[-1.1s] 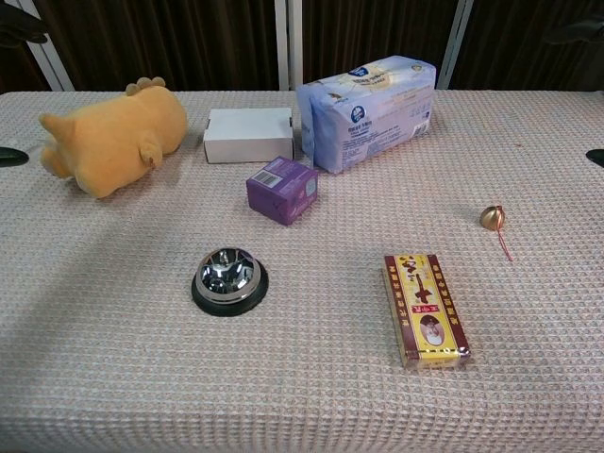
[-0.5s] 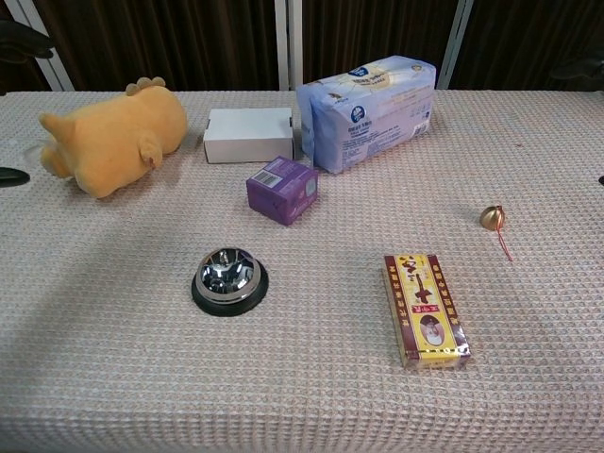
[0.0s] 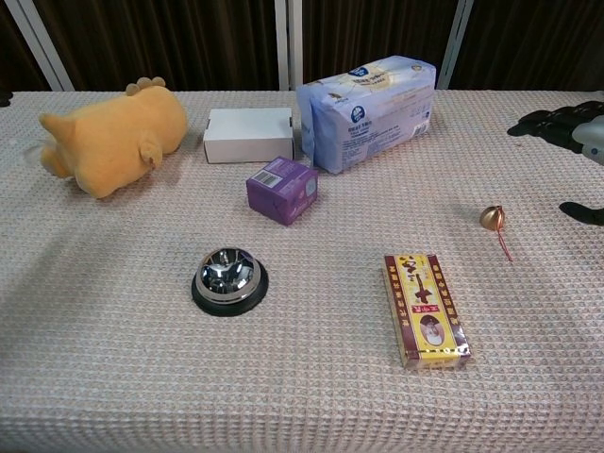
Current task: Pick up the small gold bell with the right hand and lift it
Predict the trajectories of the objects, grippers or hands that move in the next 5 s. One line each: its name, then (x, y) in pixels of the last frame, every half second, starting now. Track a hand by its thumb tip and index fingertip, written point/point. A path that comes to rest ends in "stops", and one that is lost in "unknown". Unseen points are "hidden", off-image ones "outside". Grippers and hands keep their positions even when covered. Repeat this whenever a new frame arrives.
small gold bell with red string: (492, 218) (492, 218) (492, 218) (492, 218) (492, 218) (492, 218) (492, 218) (491, 209) (480, 167) (482, 145) (494, 143)
right robot hand: (562, 207)/(510, 132) (527, 215)/(489, 169) (521, 218)/(498, 193) (506, 216)/(490, 198) (503, 214)/(494, 202) (502, 215)/(493, 205) (503, 213)/(497, 205) (502, 204)/(495, 195) (495, 161)/(489, 151) (499, 138)/(494, 129) (511, 137)/(505, 127)

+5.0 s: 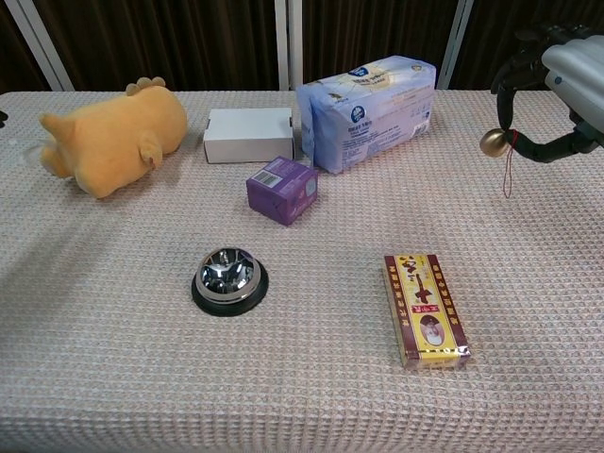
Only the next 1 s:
small gold bell with red string: (494, 143) (509, 211) (512, 226)
right robot hand: (511, 137)/(505, 127) (522, 206)/(515, 197) (525, 220)/(518, 212)

